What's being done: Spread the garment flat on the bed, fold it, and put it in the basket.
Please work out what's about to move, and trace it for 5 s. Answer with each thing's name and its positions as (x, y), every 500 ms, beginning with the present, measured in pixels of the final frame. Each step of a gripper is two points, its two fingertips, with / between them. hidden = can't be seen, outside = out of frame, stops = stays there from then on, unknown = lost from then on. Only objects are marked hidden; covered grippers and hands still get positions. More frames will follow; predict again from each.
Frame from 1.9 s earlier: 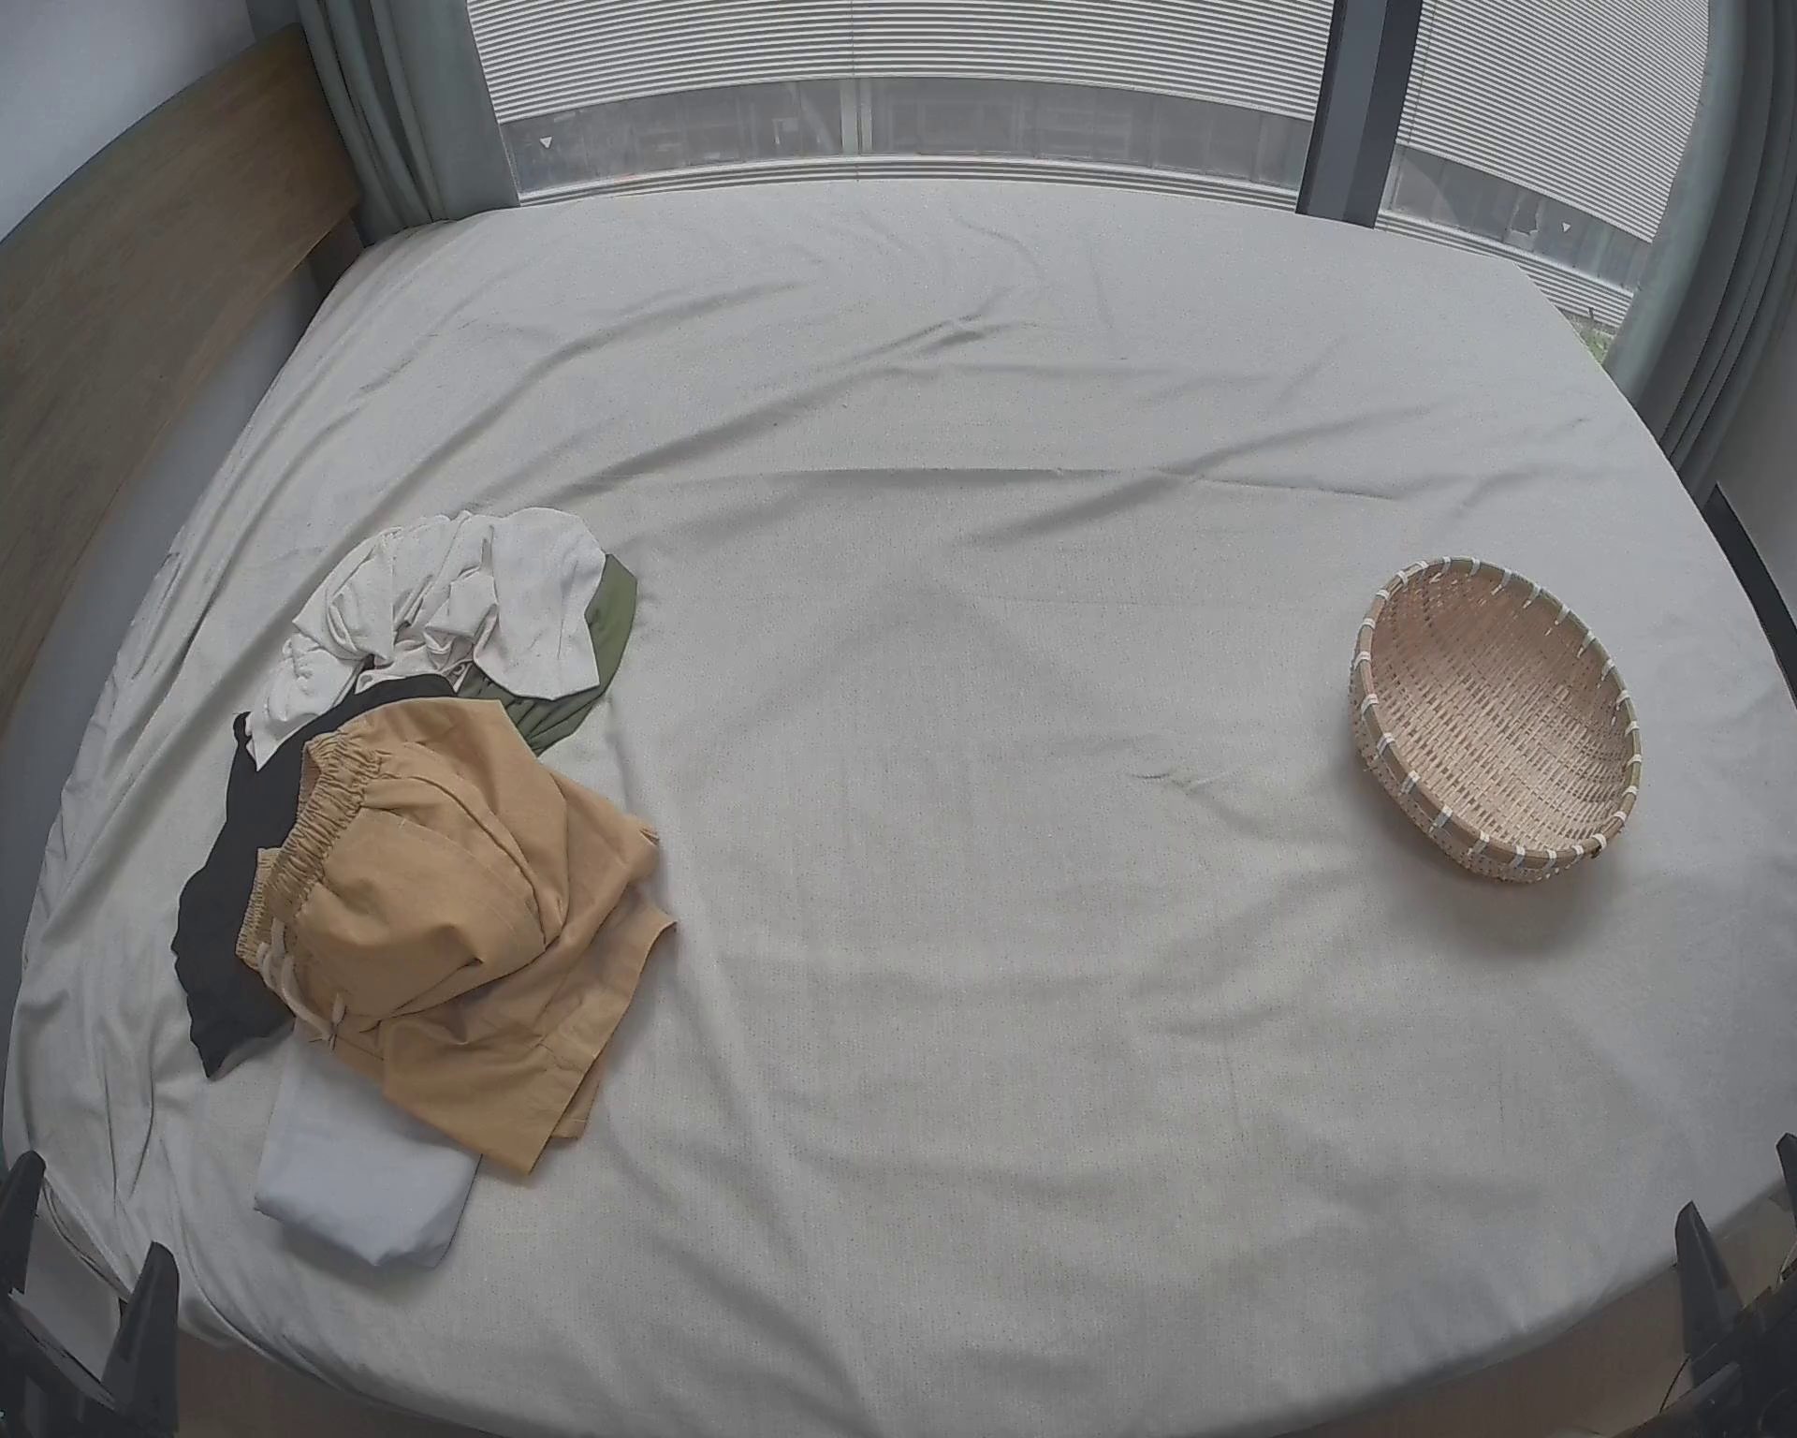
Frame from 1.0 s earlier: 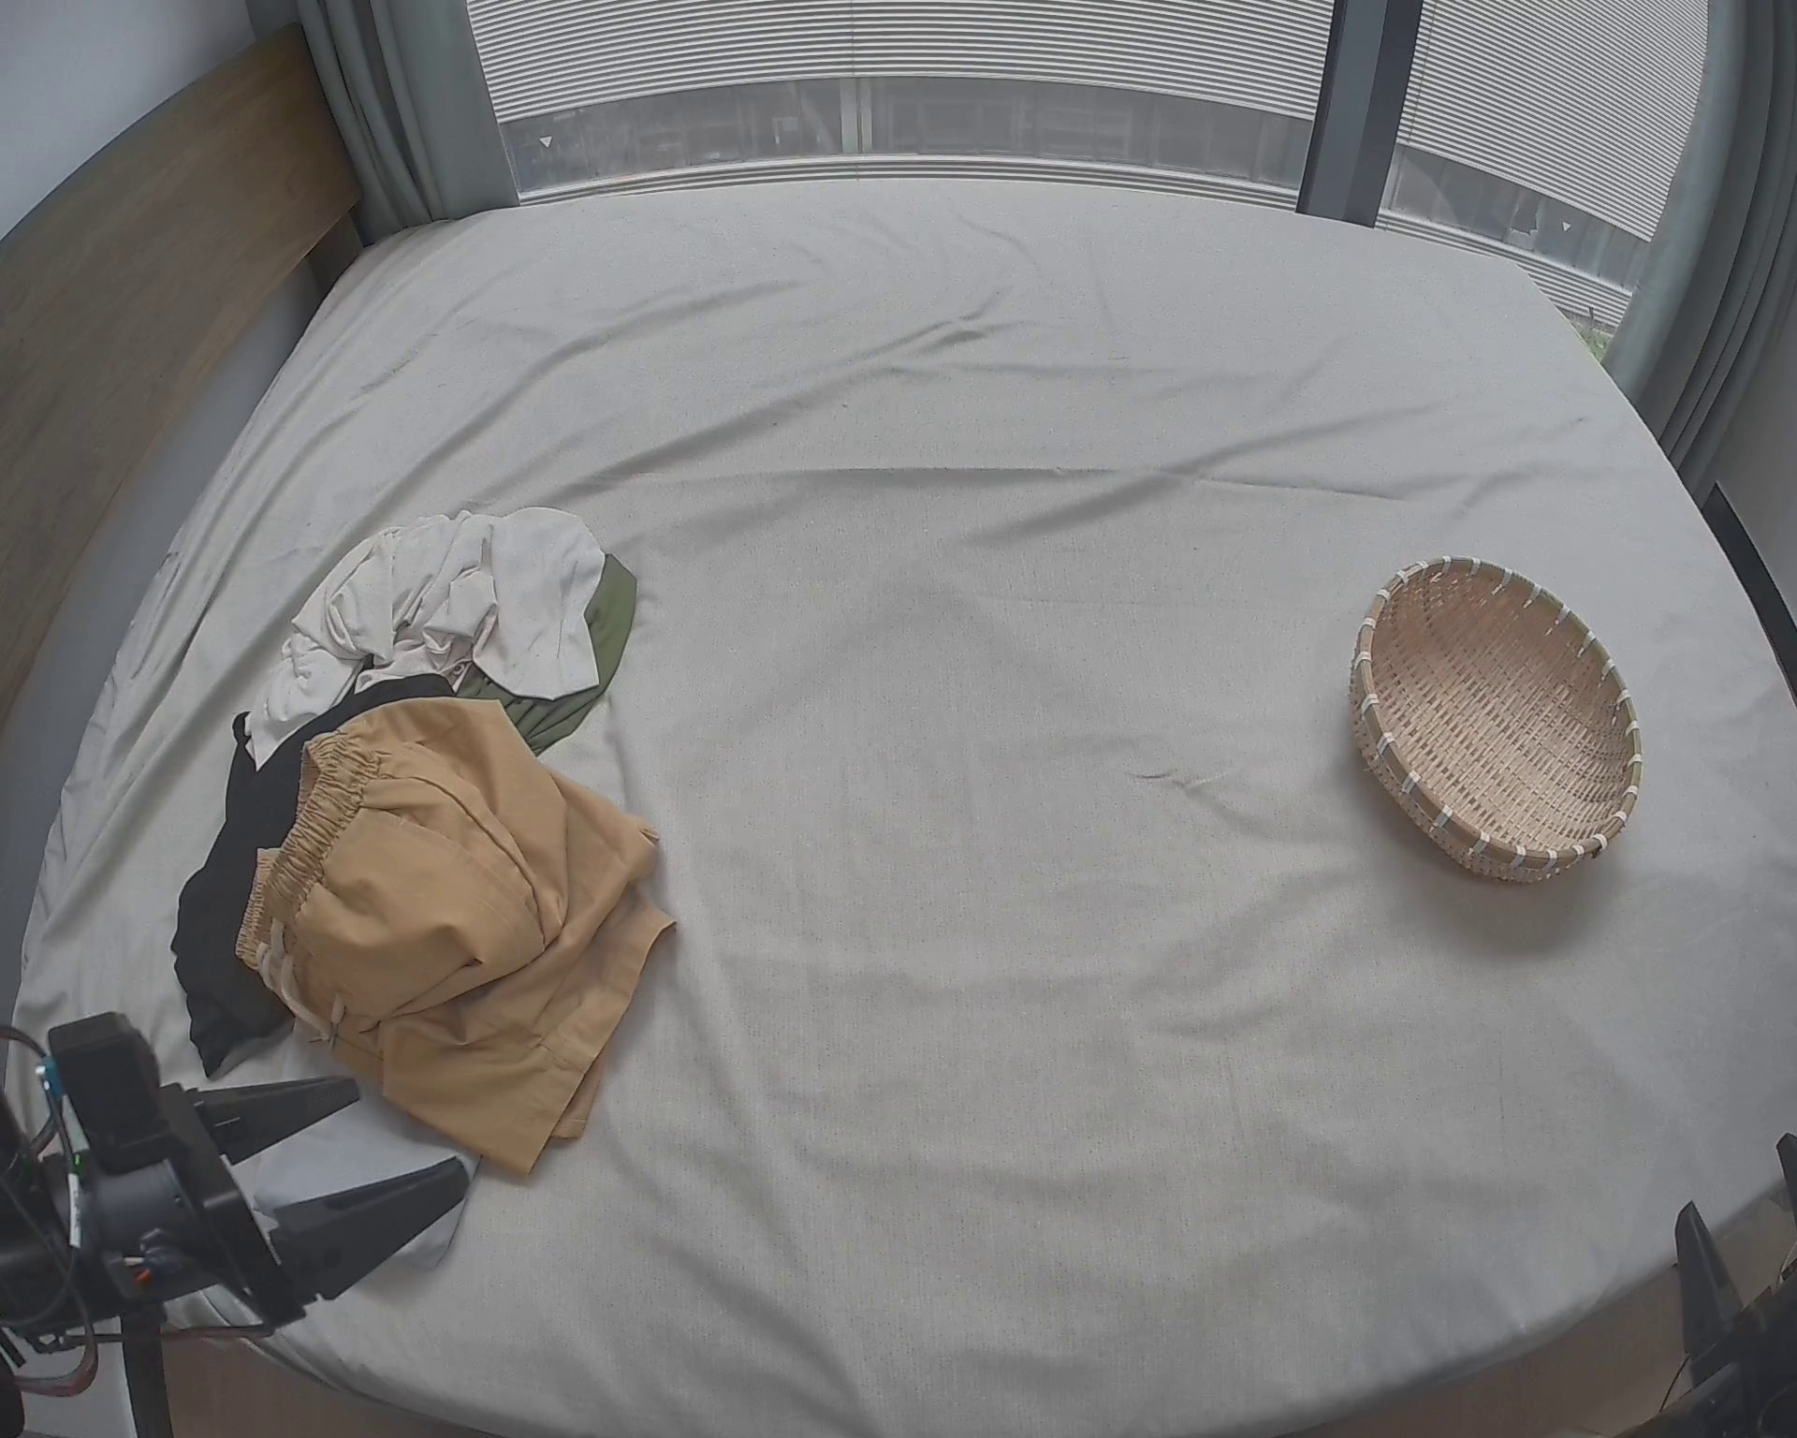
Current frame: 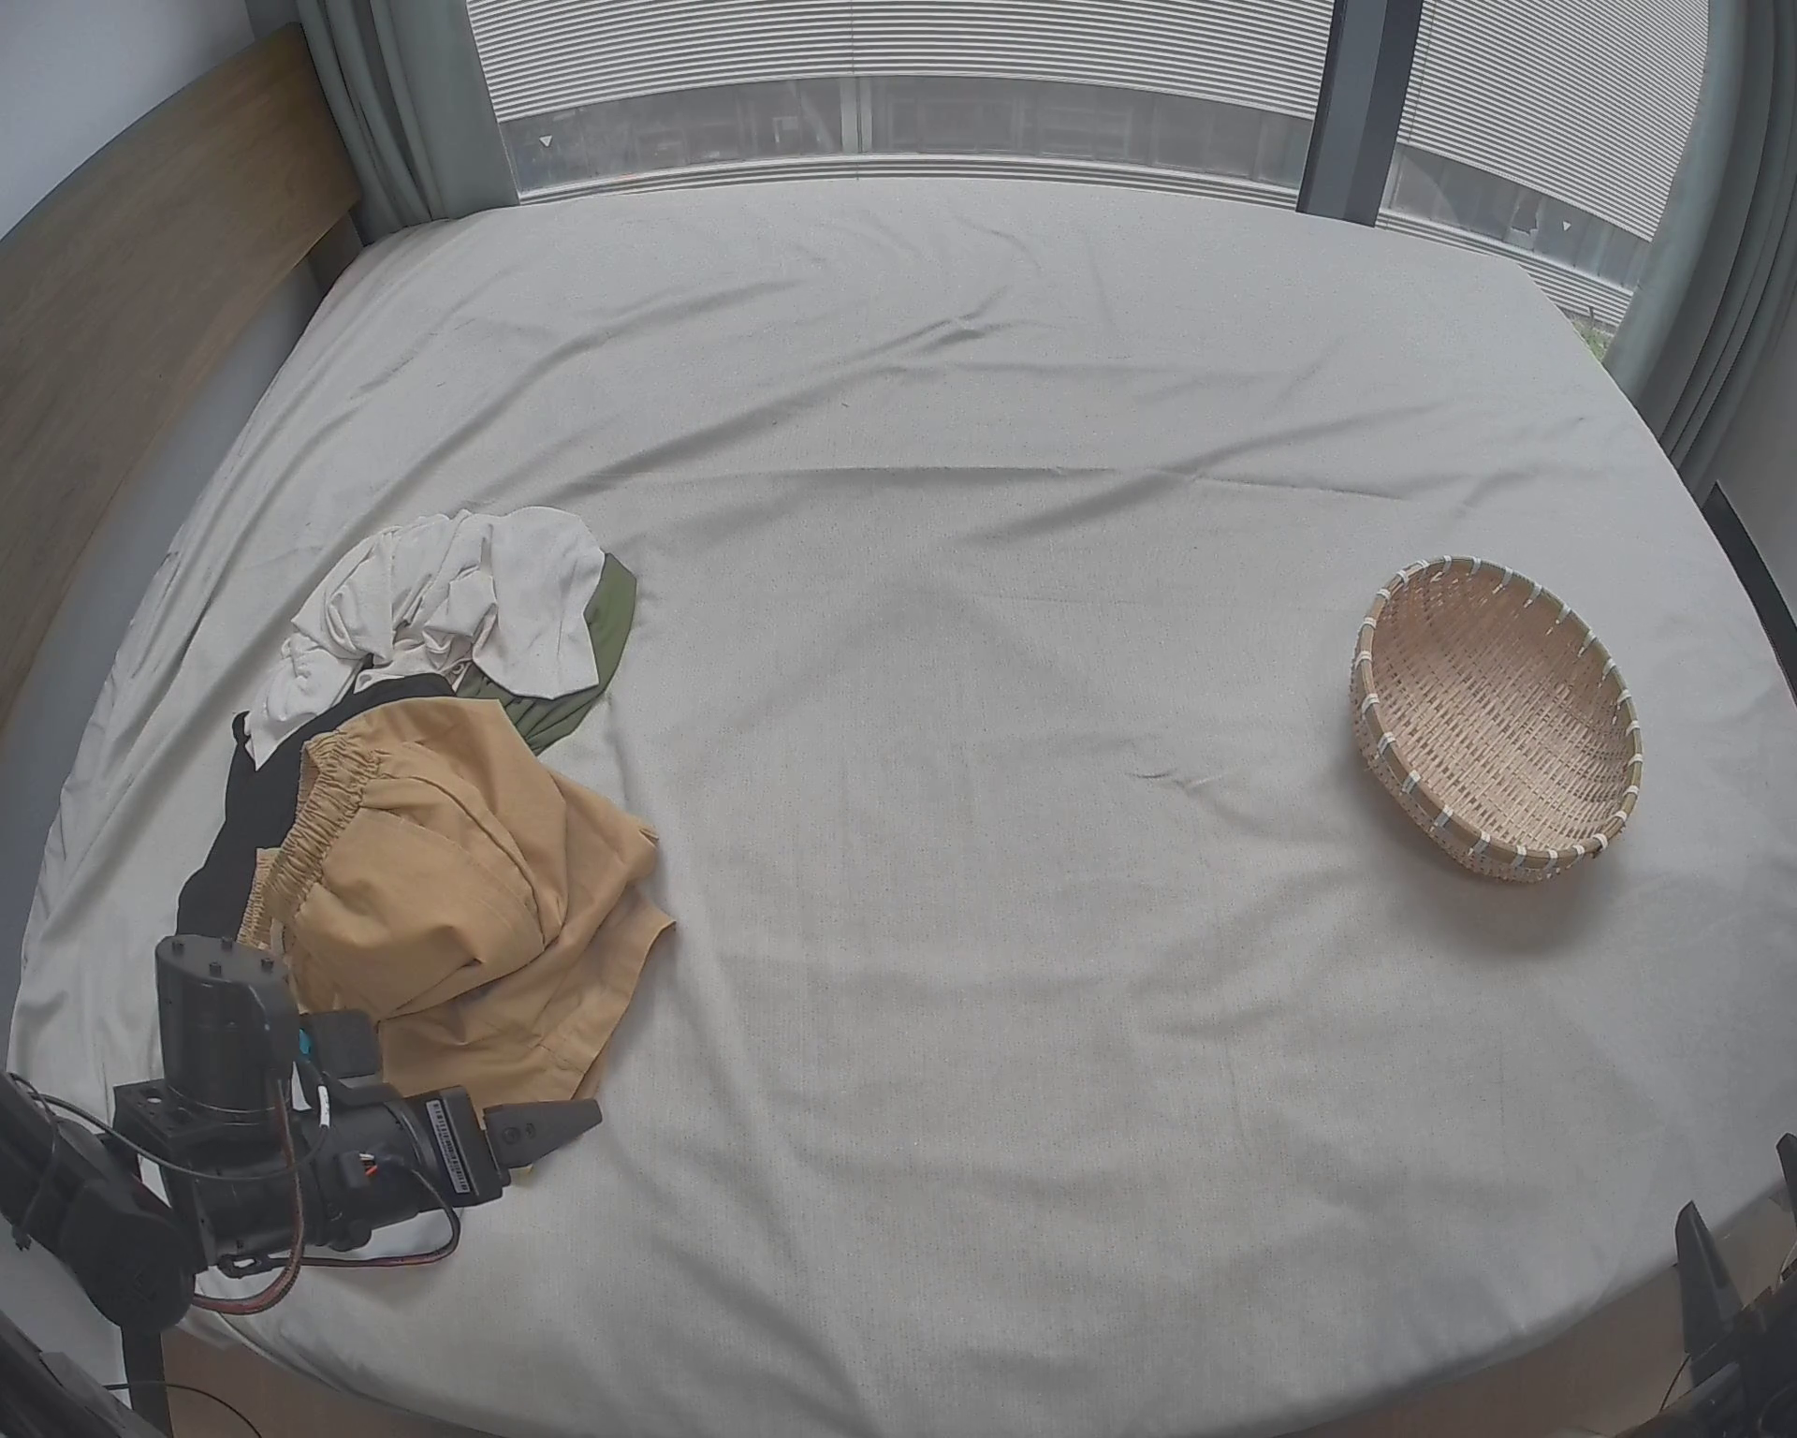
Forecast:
tan drawstring shorts: (452, 921) (452, 921) (452, 921) (452, 921) (452, 921) (454, 920) (458, 916) (518, 919) (579, 923) (676, 943) (787, 973)
robot's left gripper: (482, 1134)/(595, 1109) (504, 1148)/(614, 1120) (504, 1178)/(610, 1151) (511, 1159)/(614, 1132) (534, 1094)/(634, 1059) (520, 1064)/(619, 1021) (561, 1047)/(576, 1040) (625, 1043)/(632, 1040) (784, 1010)/(793, 1008) (919, 989)/(928, 988) (1064, 1026)/(1074, 1026)

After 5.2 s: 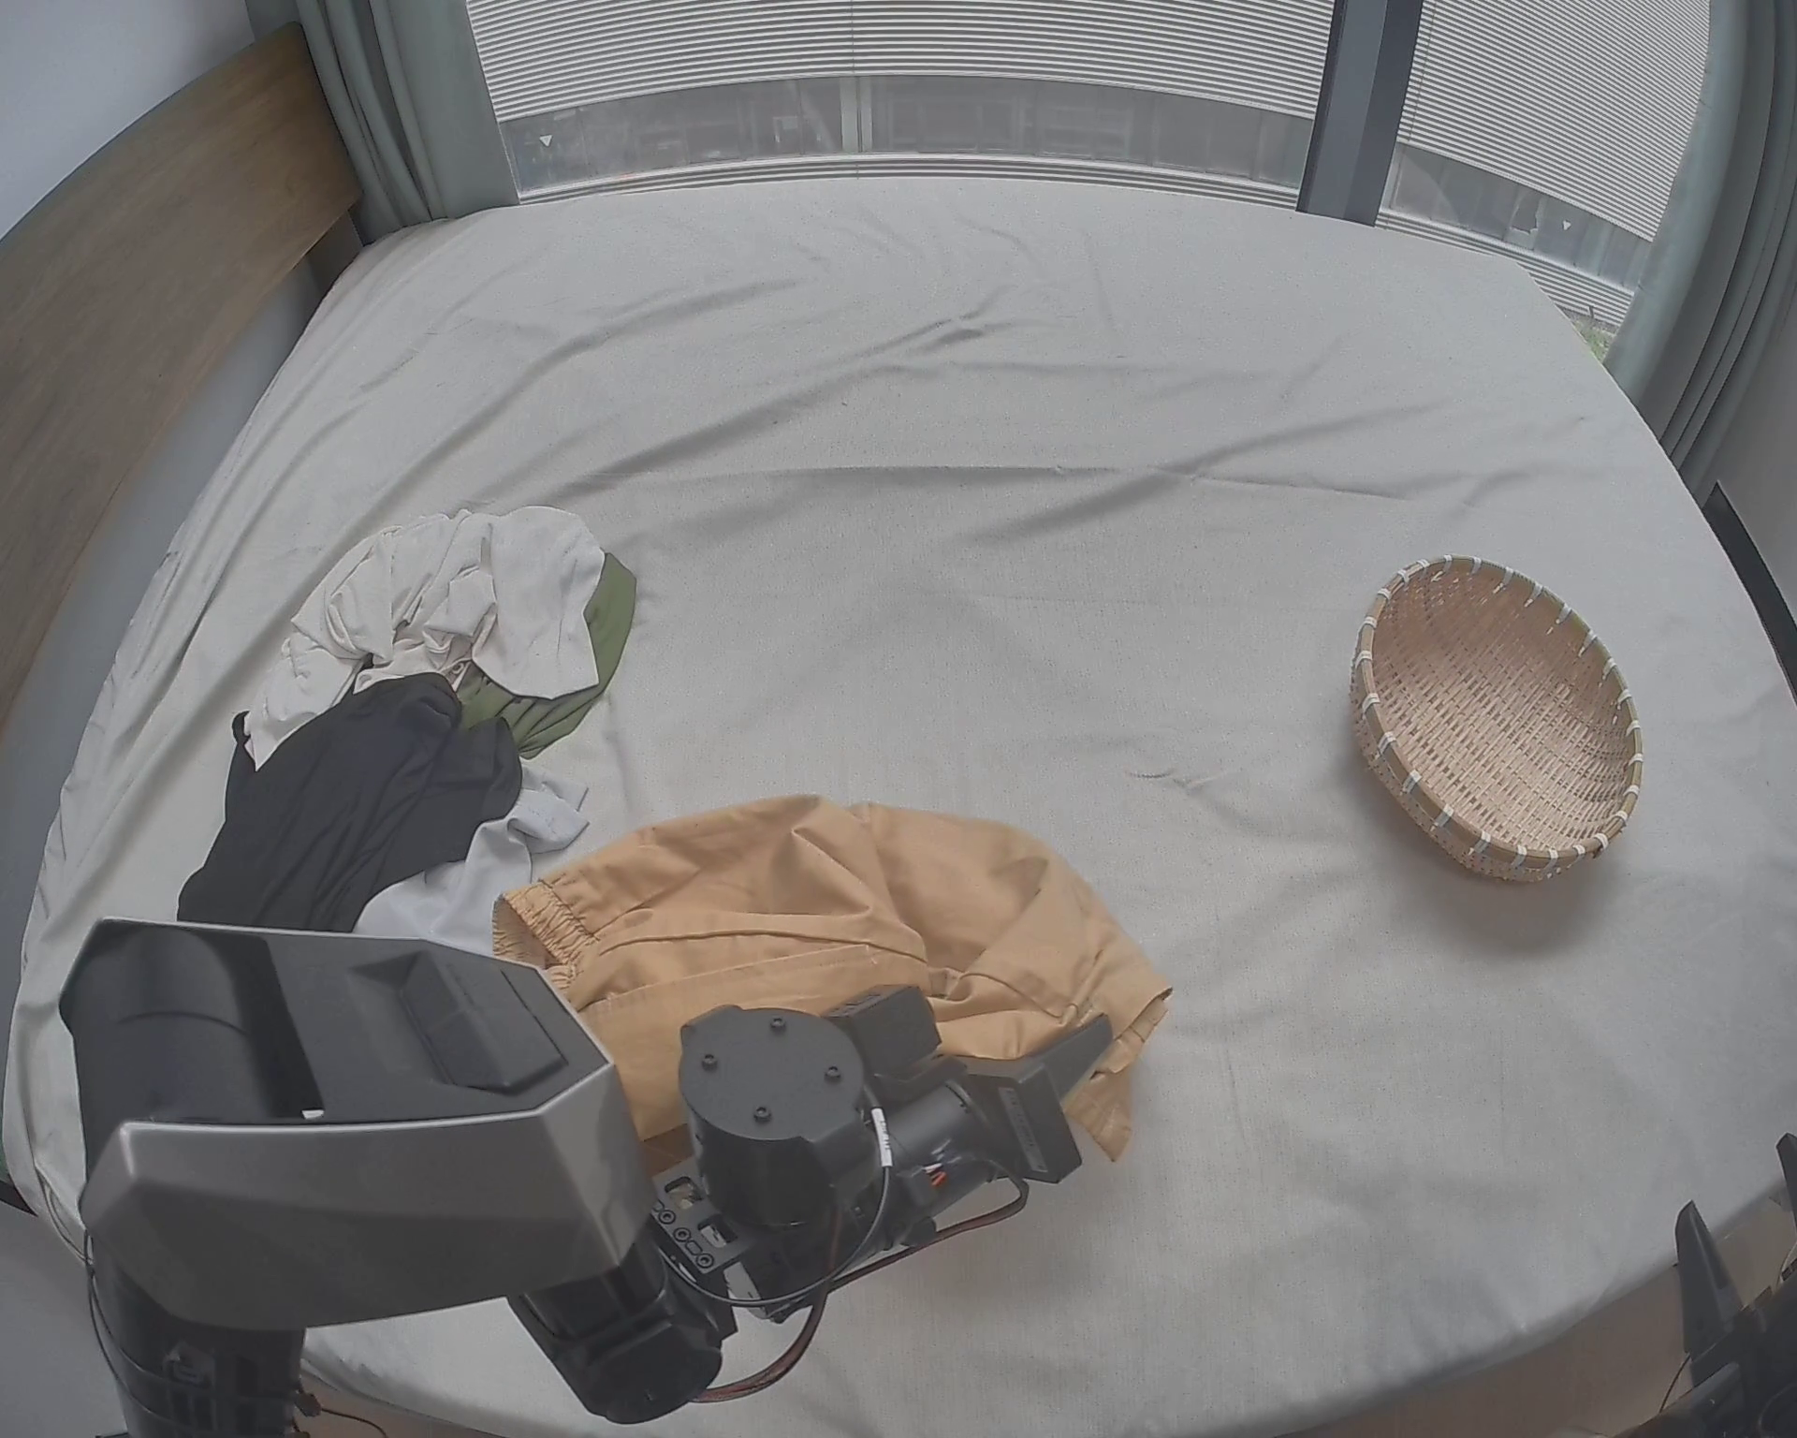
tan drawstring shorts: (828, 986) (856, 997) (859, 1009) stops
robot's left gripper: (1101, 1022)/(1111, 1022) (1151, 1025)/(1161, 1025) (1076, 1037)/(1212, 1040) (976, 1160)/(1121, 1178) (765, 1117)/(906, 1130) (568, 1054)/(677, 1053) (566, 1044)/(671, 1047) (631, 1039)/(736, 1038) (658, 1009)/(762, 1005) (705, 1015)/(812, 1013) (729, 981)/(736, 980)

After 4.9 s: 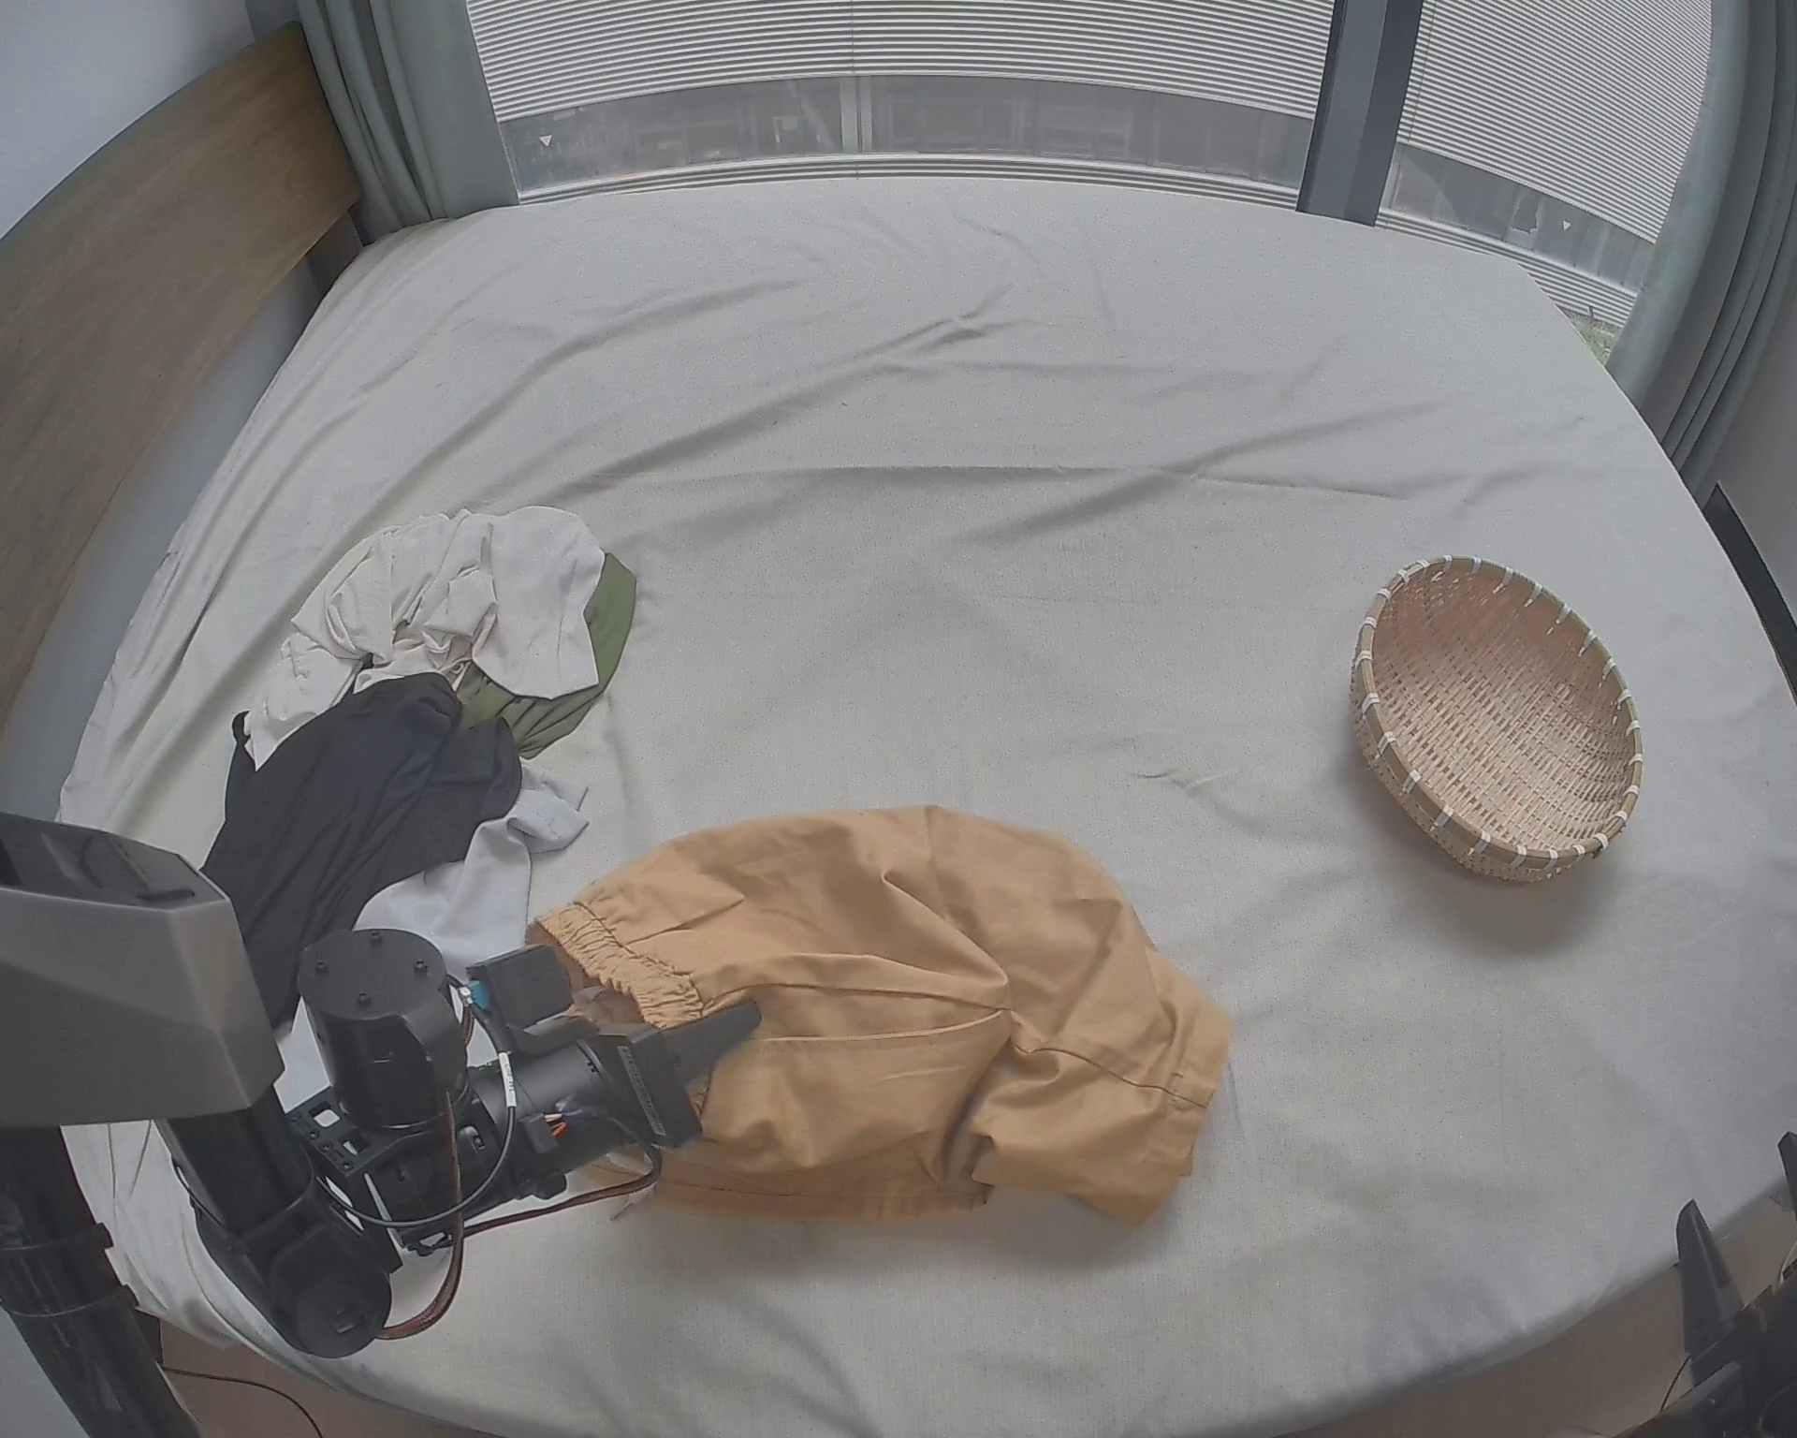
robot's left gripper: (745, 1006)/(752, 1006) (673, 853)/(679, 852) (657, 801)/(663, 799) (659, 806)/(665, 804) (686, 853)/(693, 852) (692, 852)/(699, 852) (693, 844)/(700, 844) (680, 834)/(687, 833) (677, 831)/(684, 830) stops
robot's right gripper: (1698, 1196)/(1789, 1132) (1759, 1150)/outside (1673, 1161)/(1671, 1103) (1430, 1011)/(1472, 1003) (1254, 1022)/(1324, 1023) (1181, 1074)/(1255, 1074) (1141, 1123)/(1218, 1122) (1111, 1078)/(1188, 1078) (1124, 1042)/(1199, 1047) (1063, 1079)/(1145, 1077) (1088, 1067)/(1096, 1067)

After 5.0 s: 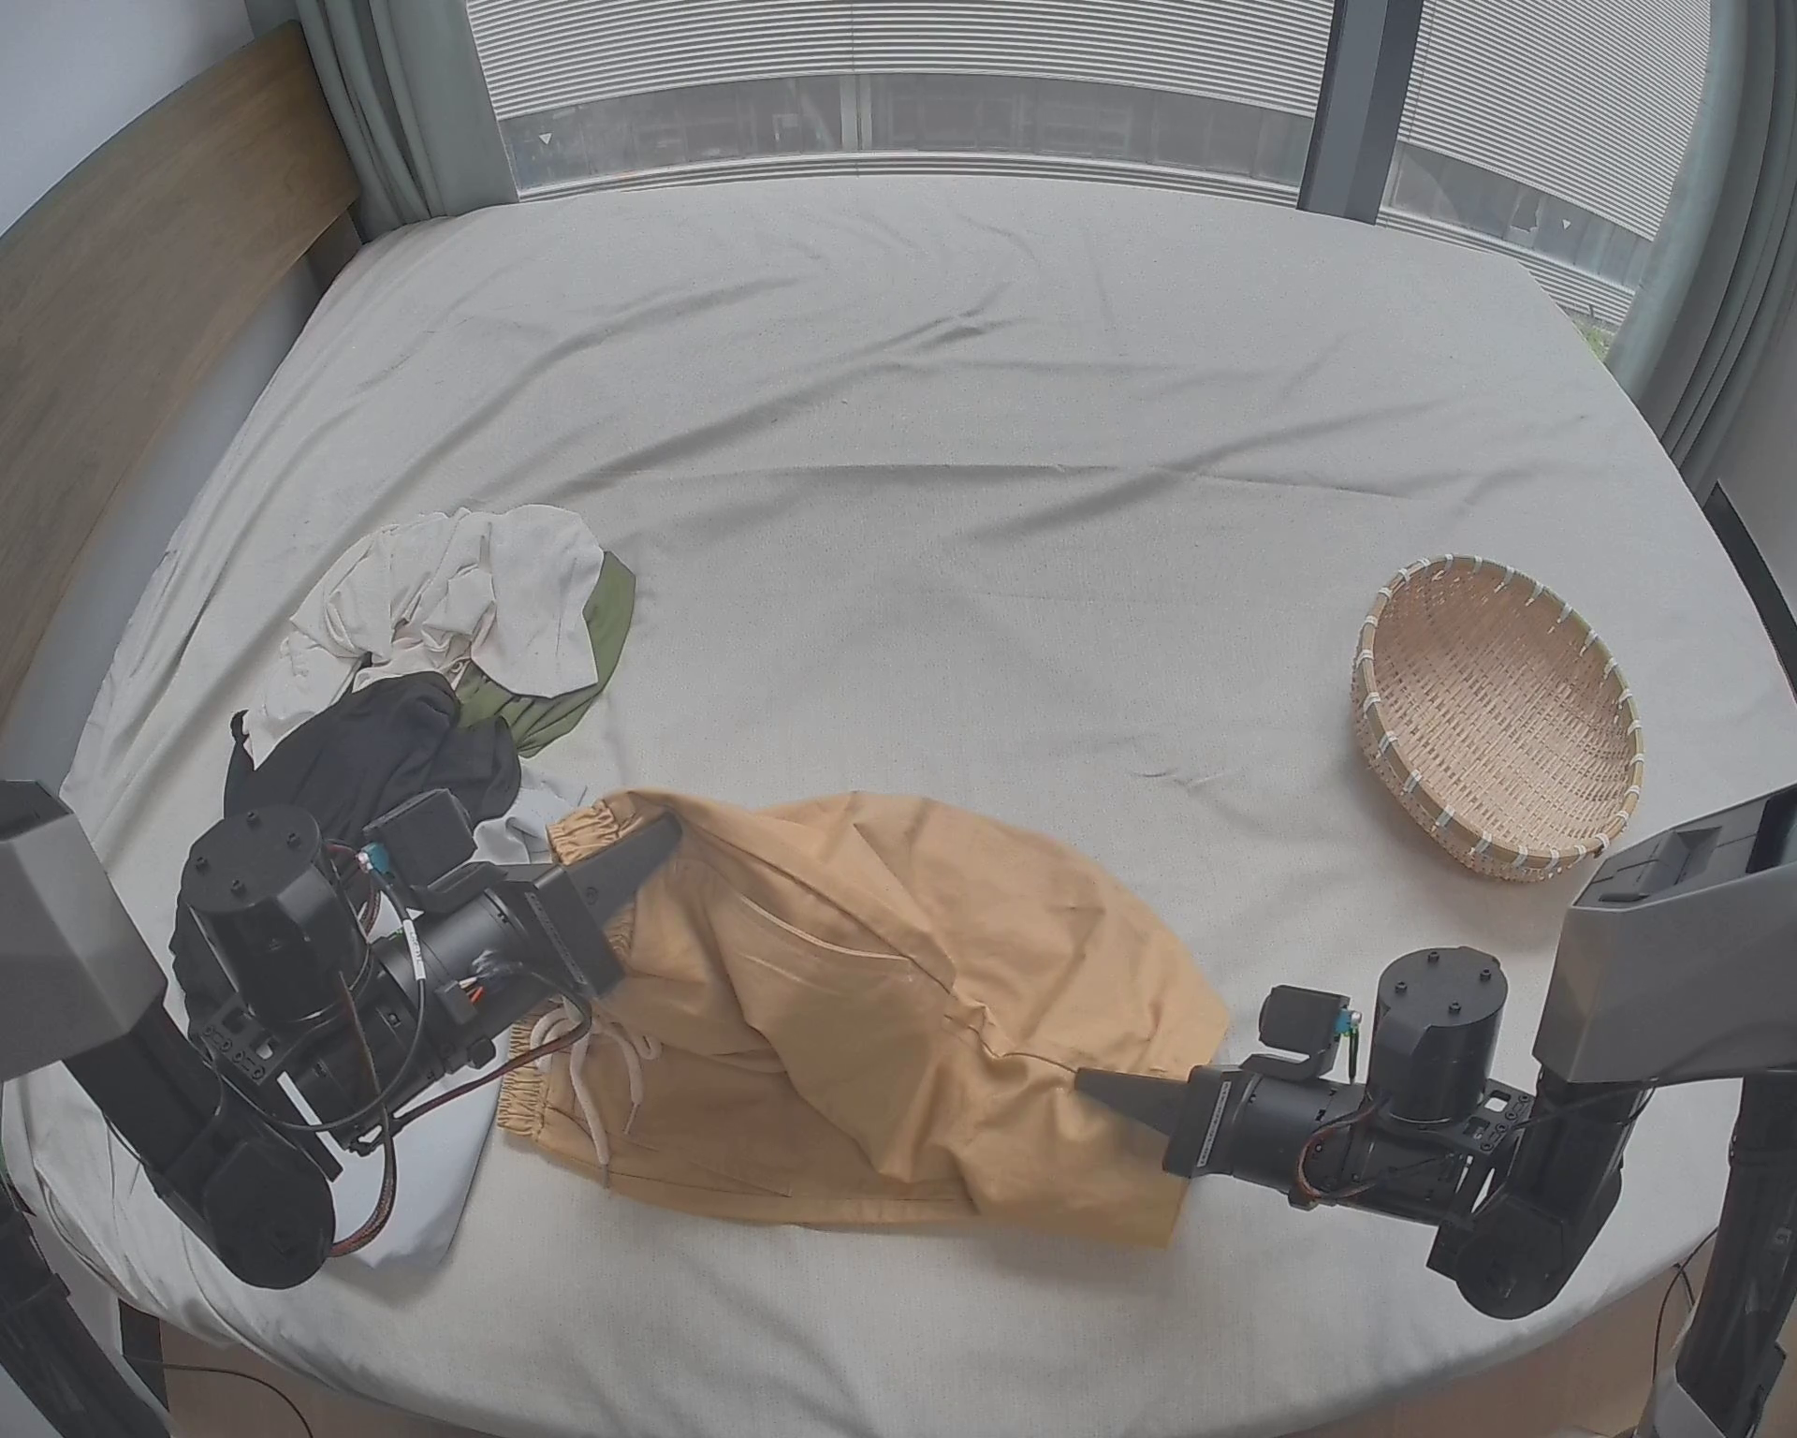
tan drawstring shorts: (859, 1011) (871, 983) (910, 899) (918, 848) (910, 848) (905, 820) (902, 801) (897, 821) (881, 858) stops
robot's left gripper: (665, 826)/(672, 825) (661, 769)/(667, 768) (569, 654)/(574, 653) (523, 646)/(528, 644) (501, 619)/(506, 617) (529, 547)/(534, 544) (562, 499)/(568, 496) (554, 548)/(631, 505) (552, 632)/(639, 585) (520, 738)/(612, 702) (559, 828)/(650, 813)
robot's right gripper: (1088, 1067)/(1096, 1067) (1145, 953)/(1149, 954) (1340, 636)/(1341, 639) (1396, 576)/(1397, 579) (1386, 566)/(1387, 570) (1329, 507)/(1330, 510) (1293, 462)/(1295, 465) (1262, 441)/(1296, 475) (1227, 507)/(1282, 554) (1177, 691)/(1242, 721) (1164, 929)/(1239, 941)

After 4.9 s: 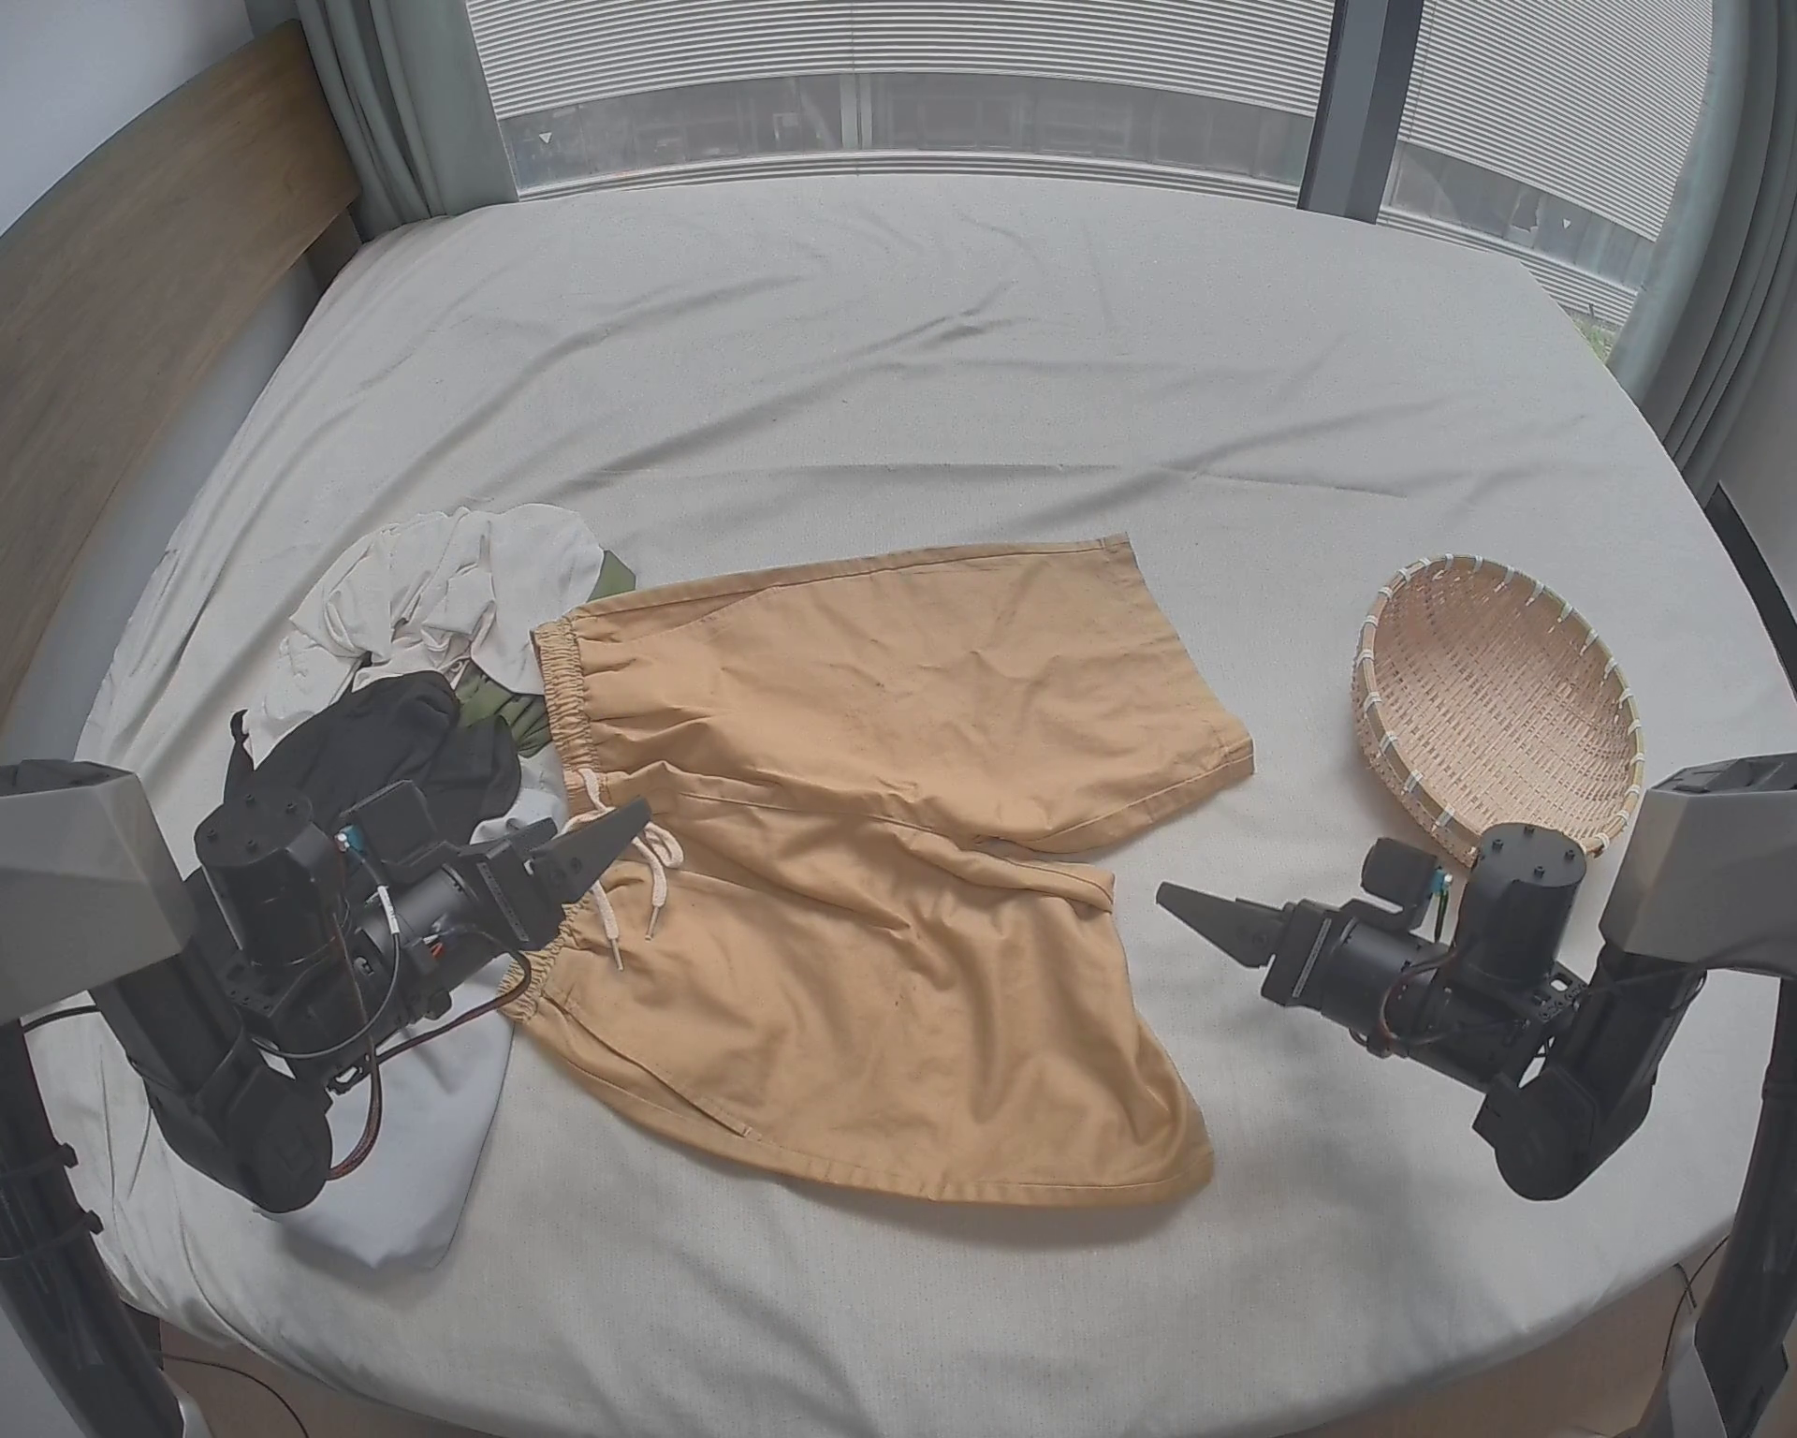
robot's left gripper: (553, 825)/(643, 810) (603, 832)/(697, 825) (605, 832)/(700, 824) (605, 836)/(700, 829) (602, 841)/(697, 834) (599, 851)/(694, 844) (605, 867)/(701, 861) stops
robot's right gripper: (1168, 898)/(1242, 912) (1141, 1005)/(1218, 1015) (1075, 975)/(1147, 991) (1073, 937)/(1102, 945) (1125, 902)/(1128, 903) (1089, 906)/(1093, 906) (976, 1010)/(980, 1009) (956, 1092)/(1045, 1064) (1065, 906)/(1148, 896) (1128, 885)/(1208, 888) (1078, 943)/(1164, 931)

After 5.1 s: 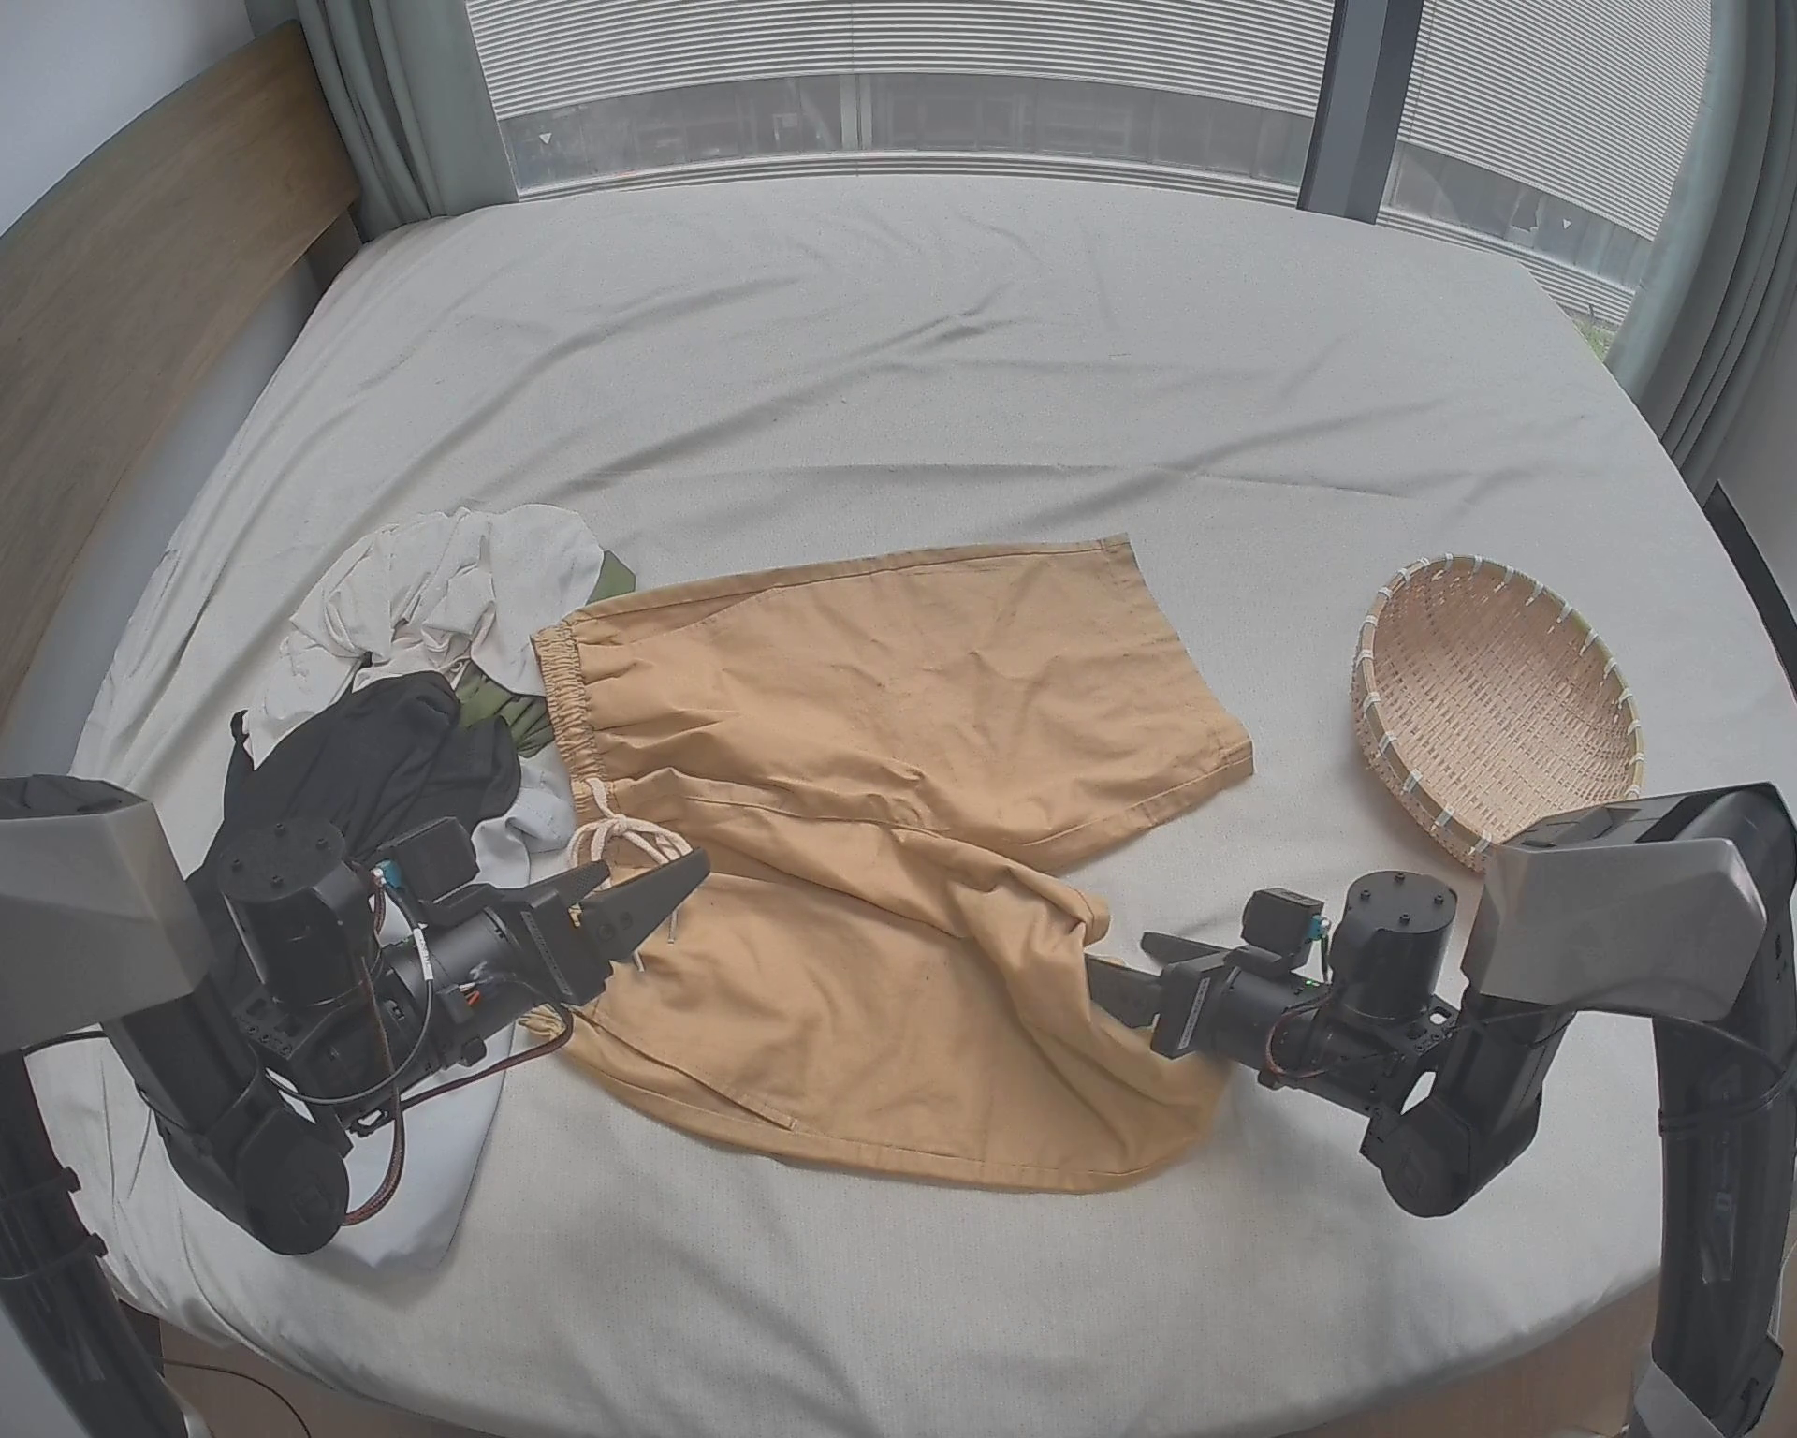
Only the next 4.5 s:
tan drawstring shorts: (884, 862) (876, 862) (895, 862) (913, 862) stops
robot's left gripper: (602, 865)/(698, 859) (601, 869)/(697, 863) (603, 875)/(699, 870) (603, 879)/(699, 874) (609, 927)/(710, 934) (570, 969)/(671, 964) (616, 989)/(720, 989) (628, 1010)/(731, 1010) stops
robot's right gripper: (1048, 951)/(1135, 935) (992, 931)/(1082, 909) (1050, 902)/(1055, 900) (1181, 831)/(1186, 831) (1207, 818)/(1212, 818) (1189, 827)/(1195, 827) (1195, 818)/(1200, 818) (1184, 795)/(1269, 797) (1158, 851)/(1255, 848) (1050, 903)/(1156, 884)

